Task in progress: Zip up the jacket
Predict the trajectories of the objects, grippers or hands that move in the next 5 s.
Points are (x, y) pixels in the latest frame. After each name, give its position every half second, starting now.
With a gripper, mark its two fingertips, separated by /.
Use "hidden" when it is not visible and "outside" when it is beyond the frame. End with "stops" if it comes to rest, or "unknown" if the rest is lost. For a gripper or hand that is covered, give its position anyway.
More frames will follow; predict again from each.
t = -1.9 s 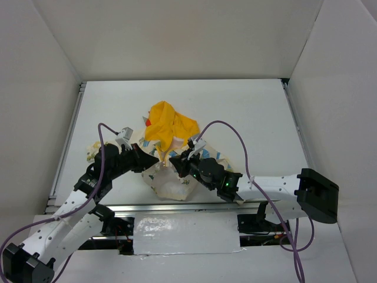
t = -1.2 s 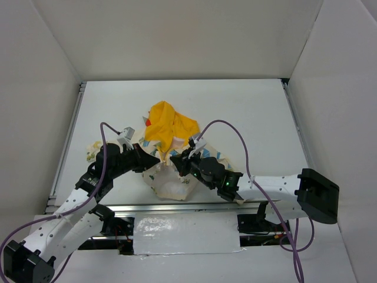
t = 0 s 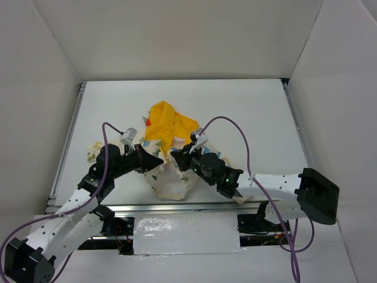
robot's left gripper: (163, 160)/(163, 160) (165, 162)/(165, 162) (165, 166)/(165, 166) (167, 170)/(167, 170) stops
robot's right gripper: (172, 151)/(172, 151) (172, 151)/(172, 151) (170, 157)/(174, 155) (172, 152)/(183, 147) (173, 175)/(181, 170) (171, 182)/(177, 178) (168, 180)/(174, 177) (169, 180)/(172, 178) (170, 177)/(171, 176) (171, 176)/(171, 176) (173, 174)/(173, 174)

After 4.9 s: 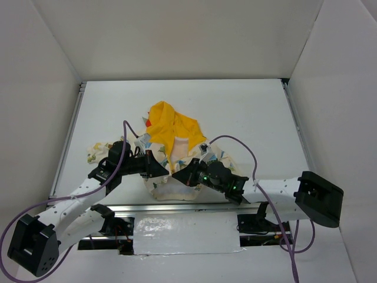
robot's left gripper: (168, 171)/(168, 171) (169, 170)/(169, 170) (172, 172)/(172, 172) (175, 175)/(175, 175) (173, 168)/(173, 168) (175, 168)/(175, 168) (174, 176)/(174, 176) (171, 182)/(177, 184) (172, 179)/(178, 182) (177, 176)/(178, 177) (177, 181)/(177, 181)
robot's right gripper: (173, 175)/(173, 175) (170, 172)/(170, 172) (175, 169)/(175, 169) (179, 168)/(179, 168) (175, 151)/(175, 151) (182, 154)/(182, 154) (186, 167)/(186, 167) (180, 169)/(180, 169) (178, 170)/(178, 170) (176, 172)/(176, 172) (181, 169)/(181, 169)

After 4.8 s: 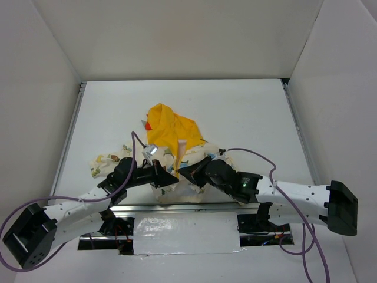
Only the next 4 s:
cream printed jacket with yellow hood: (176, 160) (176, 160) (174, 162) (174, 158) (176, 152) (179, 145) (179, 141) stops
robot's left gripper: (178, 179)/(178, 179) (175, 184)/(175, 184) (172, 190)/(172, 190) (172, 186)/(172, 186) (171, 186)/(171, 186) (172, 179)/(172, 179) (159, 171)/(174, 170) (95, 138)/(116, 127) (67, 155)/(89, 144)
robot's right gripper: (180, 170)/(180, 170) (176, 167)/(176, 167) (177, 157)/(177, 157) (180, 131)/(180, 131) (187, 108)/(187, 108) (187, 101)/(187, 101) (187, 58)/(203, 65) (245, 121)/(261, 120) (265, 150)/(283, 151)

